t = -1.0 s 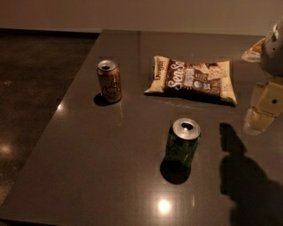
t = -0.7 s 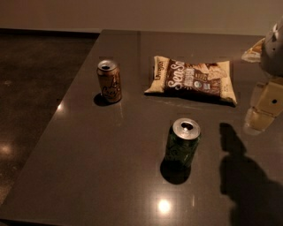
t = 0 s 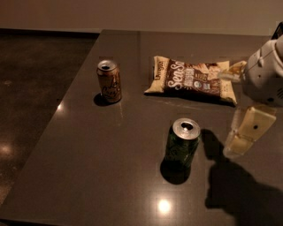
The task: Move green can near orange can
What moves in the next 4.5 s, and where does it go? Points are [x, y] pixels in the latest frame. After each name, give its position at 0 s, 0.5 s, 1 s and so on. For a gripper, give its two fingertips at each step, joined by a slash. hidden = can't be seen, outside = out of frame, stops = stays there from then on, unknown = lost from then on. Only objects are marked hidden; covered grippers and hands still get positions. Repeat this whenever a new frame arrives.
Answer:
green soda can: [182, 145] [182, 145] [182, 145] [181, 143] [177, 137] [162, 123] [149, 114] [136, 107] [132, 100] [128, 98]
robot gripper: [229, 154]/[219, 75] [209, 165]/[199, 85] [190, 175]/[179, 95] [180, 163]/[175, 106] [172, 146]/[171, 115] [154, 129]/[156, 101] [139, 118]/[143, 92] [126, 110]/[130, 85] [121, 104]/[126, 80] [117, 100]/[122, 78]

